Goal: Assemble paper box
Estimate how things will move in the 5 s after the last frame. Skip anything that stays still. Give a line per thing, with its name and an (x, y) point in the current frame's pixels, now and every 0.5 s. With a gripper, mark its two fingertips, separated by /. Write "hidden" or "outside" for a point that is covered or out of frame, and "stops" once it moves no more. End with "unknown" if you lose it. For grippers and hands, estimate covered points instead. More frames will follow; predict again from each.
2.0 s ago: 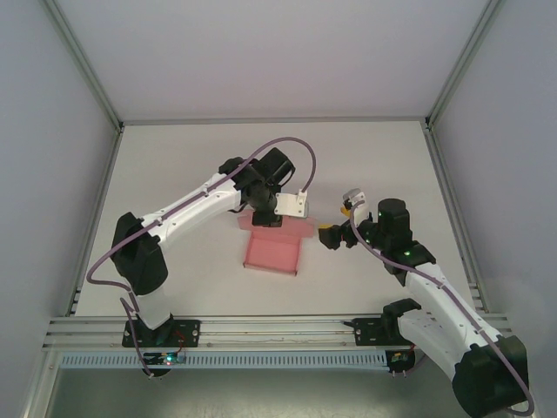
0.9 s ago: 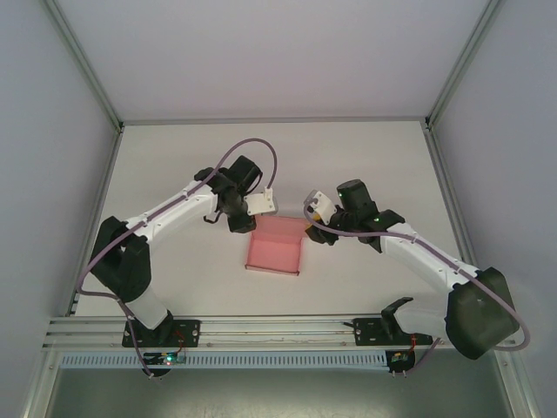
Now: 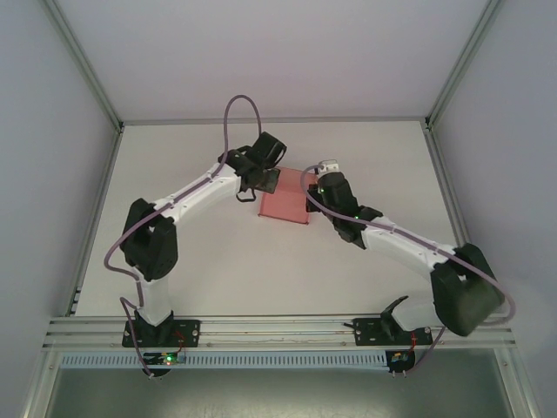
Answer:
pink paper box: (287, 196) (287, 194) (285, 205) (283, 210) (282, 209) (279, 209) (278, 209) (278, 213) (278, 218) stops
robot's left gripper: (266, 178)/(267, 178) (267, 182)/(268, 182) (266, 195)/(268, 195) (266, 208)/(268, 208) (254, 220)/(270, 223) (235, 205)/(267, 208) (244, 195)/(268, 190) (258, 203)/(268, 200) (260, 204)/(264, 203) (257, 210)/(262, 208) (257, 210)/(261, 208)
robot's right gripper: (313, 184)/(313, 184) (308, 180)/(309, 180) (307, 199)/(307, 199) (307, 209)/(308, 209) (302, 221)/(302, 221) (301, 221)/(301, 221) (299, 221)/(299, 220) (289, 244)/(308, 228) (315, 218)/(342, 210) (291, 201)/(311, 200) (287, 205)/(304, 204)

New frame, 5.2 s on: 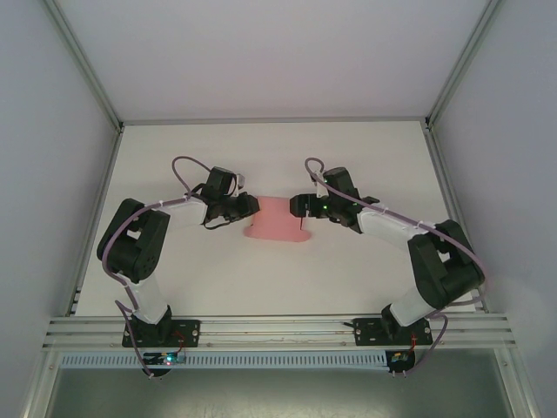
pink paper box: (277, 219) (276, 219) (276, 219) (275, 219) (287, 202) (292, 200) (293, 204) (287, 216) (278, 231) (276, 237) (275, 238)
robot's left gripper: (257, 210)/(261, 208) (257, 212)/(259, 211) (254, 214)/(255, 213) (253, 214)/(254, 214) (253, 180)/(276, 198) (271, 198)/(280, 231) (272, 204)/(275, 217) (265, 211)/(268, 224) (255, 236)/(257, 247) stops
robot's right gripper: (292, 203)/(312, 202) (292, 212)/(313, 214) (285, 215)/(301, 220) (285, 214)/(291, 218) (294, 200)/(299, 204) (304, 196)/(308, 205) (305, 200)/(309, 212) (321, 178)/(341, 187) (303, 204)/(320, 191) (294, 229)/(304, 213) (299, 218)/(300, 217)

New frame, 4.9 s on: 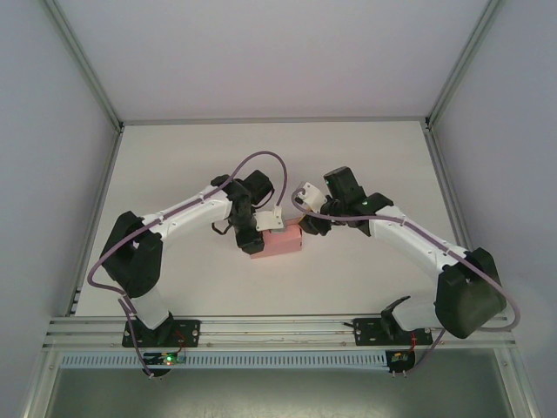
pink paper box: (275, 239) (272, 238) (270, 236) (267, 235) (266, 234) (265, 232) (264, 231) (258, 227) stops
robot's left gripper: (257, 239)/(259, 249) (255, 238)/(258, 248) (254, 236)/(258, 246) (257, 229)/(262, 243) (247, 198)/(268, 222) (225, 220)/(238, 227) (236, 222)/(238, 223) (235, 214)/(236, 214) (236, 212)/(236, 212) (233, 215)/(233, 215) (232, 217)/(232, 217)
robot's right gripper: (299, 220)/(303, 214) (296, 218)/(296, 218) (292, 214)/(292, 214) (292, 215)/(292, 215) (288, 214)/(288, 214) (288, 214)/(288, 214) (287, 214)/(287, 214) (283, 214)/(283, 214) stops

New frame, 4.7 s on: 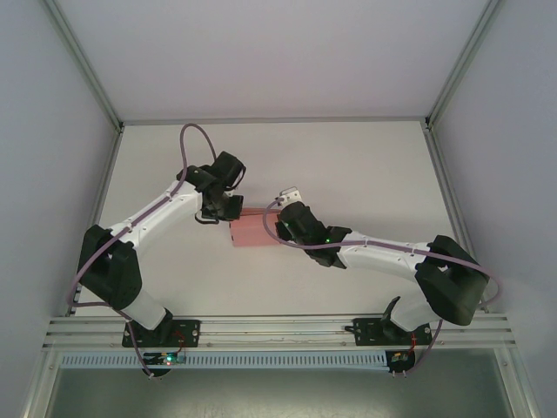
robot's left gripper: (232, 215)/(232, 215) (233, 220)/(233, 220) (236, 226)/(236, 226) (237, 225)/(237, 225) (237, 225)/(238, 225) (227, 238)/(244, 239) (217, 238)/(241, 225) (229, 238)/(241, 229) (234, 232)/(235, 230) (237, 226)/(239, 224) (232, 224)/(240, 219)
robot's right gripper: (281, 213)/(281, 213) (282, 214)/(282, 214) (281, 222)/(285, 220) (279, 205)/(304, 204) (279, 215)/(295, 218) (278, 215)/(285, 217) (279, 215)/(284, 217) (278, 216)/(283, 217) (279, 213)/(283, 213) (281, 210)/(284, 209) (275, 206)/(282, 204)

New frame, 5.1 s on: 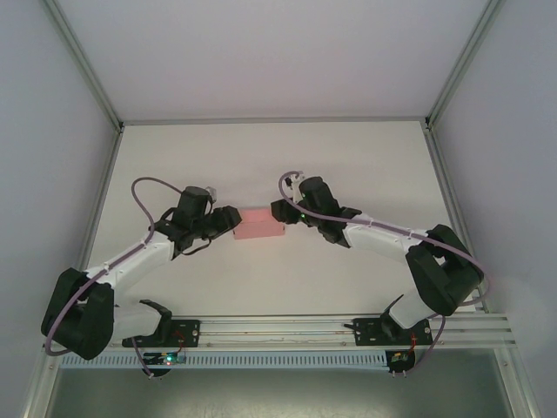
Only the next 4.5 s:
pink paper box: (259, 223) (258, 223) (257, 222) (262, 215) (273, 216) (278, 219) stops
robot's left gripper: (231, 223)/(241, 217) (186, 200)/(216, 189) (162, 231)/(193, 218) (157, 231)/(188, 216) (156, 234)/(186, 218) (159, 231)/(191, 218) (148, 211)/(180, 202) (159, 204)/(190, 200) (161, 198)/(191, 195) (162, 197)/(191, 194)
robot's right gripper: (272, 203)/(283, 200) (260, 215)/(274, 189) (255, 234)/(252, 203) (267, 209)/(267, 200) (278, 211)/(277, 197) (275, 213)/(289, 181) (366, 191)/(398, 192) (358, 197)/(389, 195) (366, 185)/(396, 186) (366, 186)/(396, 187)

